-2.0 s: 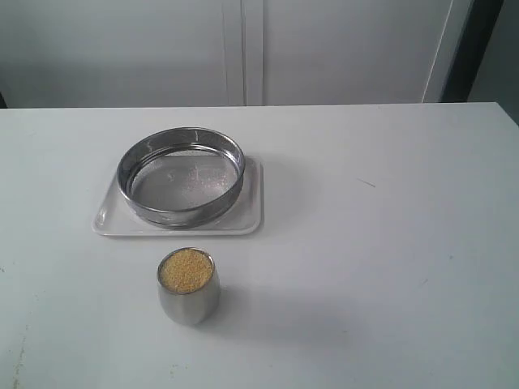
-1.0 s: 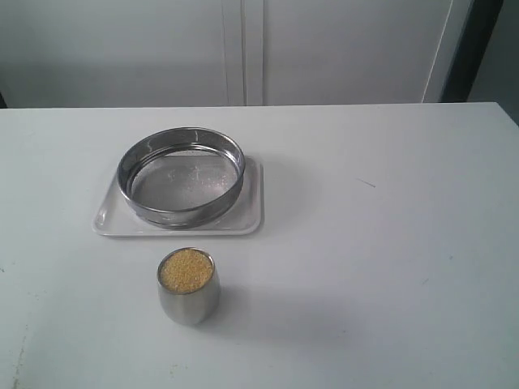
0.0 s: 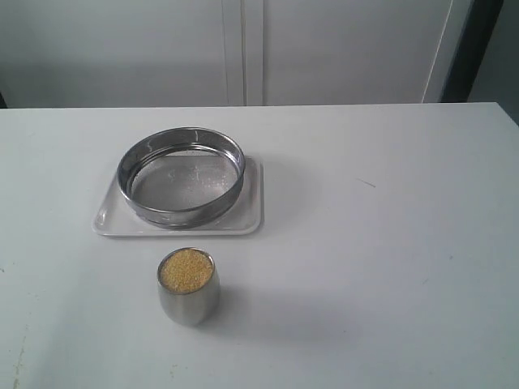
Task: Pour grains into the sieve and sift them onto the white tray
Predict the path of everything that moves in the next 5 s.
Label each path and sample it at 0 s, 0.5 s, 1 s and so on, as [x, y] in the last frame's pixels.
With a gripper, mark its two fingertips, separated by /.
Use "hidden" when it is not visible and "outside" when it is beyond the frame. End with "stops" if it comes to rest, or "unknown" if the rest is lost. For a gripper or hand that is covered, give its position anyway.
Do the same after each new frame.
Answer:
robot's right gripper: outside outside outside [303, 169]/[303, 169] [232, 308]/[255, 246] [212, 327]/[236, 262] [198, 316]/[225, 255] [177, 320]/[203, 258] [170, 318]/[195, 258] [165, 320]/[185, 271] [165, 319]/[185, 271]

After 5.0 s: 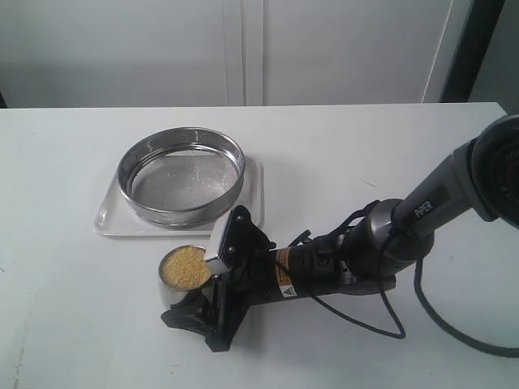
steel cup: [189, 284] [197, 245] [206, 206] [200, 149] [204, 136] [209, 133] [211, 133] stops
robot's right gripper: [165, 319]/[185, 271] [159, 280]/[186, 238] [172, 243]/[206, 207] [176, 176]/[214, 145] [187, 153]/[221, 121] [196, 146]/[227, 113] [203, 148]/[227, 110] [202, 148]/[222, 106] [204, 147]/[223, 105] [211, 145]/[229, 103] [215, 145]/[230, 102]

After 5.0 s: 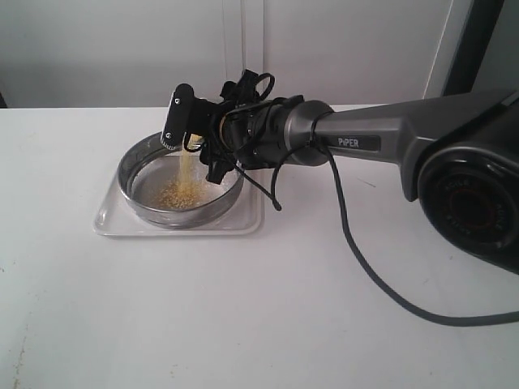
steel cup: [214, 134] [217, 132] [219, 132] [221, 130] [223, 130] stops
robot's right gripper: [215, 145]/[230, 102] [222, 144]/[235, 100] [223, 144]/[235, 99] [226, 143]/[234, 98] [228, 143]/[233, 98] [230, 143]/[232, 97] stops

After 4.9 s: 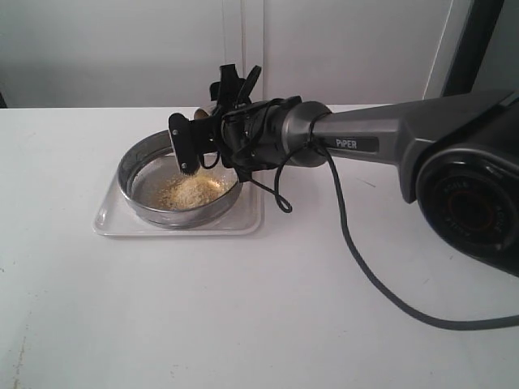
steel cup: [223, 126] [225, 126] [227, 126] [226, 125] [226, 122] [226, 118] [219, 110] [218, 109] [214, 110] [218, 106] [212, 105]
robot's right gripper: [233, 142]/[226, 97] [237, 141]/[229, 96] [239, 140]/[230, 95] [238, 141]/[228, 95] [237, 142]/[227, 95] [243, 134]/[229, 88] [236, 123]/[214, 79] [237, 120]/[212, 77] [233, 121]/[202, 82] [241, 116]/[209, 76] [230, 118]/[204, 73]

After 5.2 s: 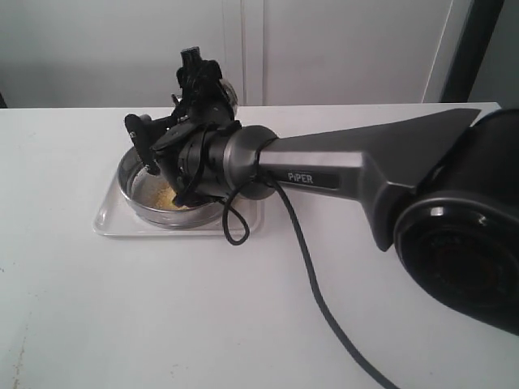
steel cup: [208, 106] hidden [205, 145] [280, 155] [341, 165] [356, 182] [352, 187] [352, 198] stops
robot's right gripper: [220, 121]/[205, 72] [166, 135]/[196, 91] [168, 158]/[204, 121] [256, 181]/[296, 162] [314, 175]/[361, 169] [327, 191]/[373, 186] [321, 192]/[366, 185] [321, 205]/[366, 196] [318, 209]/[367, 197] [317, 172]/[371, 162] [347, 166]/[347, 166]

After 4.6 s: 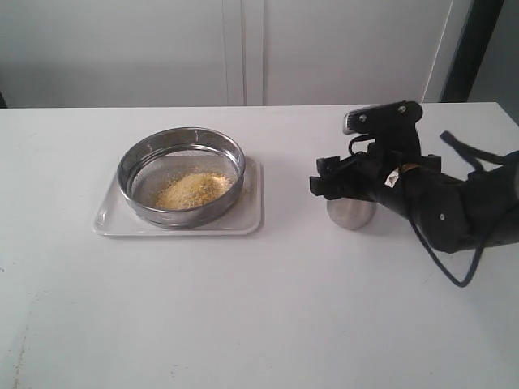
robot's left gripper: outside outside outside outside outside outside outside [36, 147]/[40, 147] [84, 129]/[87, 129] [104, 120]/[130, 122] [125, 146]/[153, 148]
robot's right gripper: [320, 168]/[371, 158] [350, 165]/[350, 165] [415, 174]/[415, 173] stops

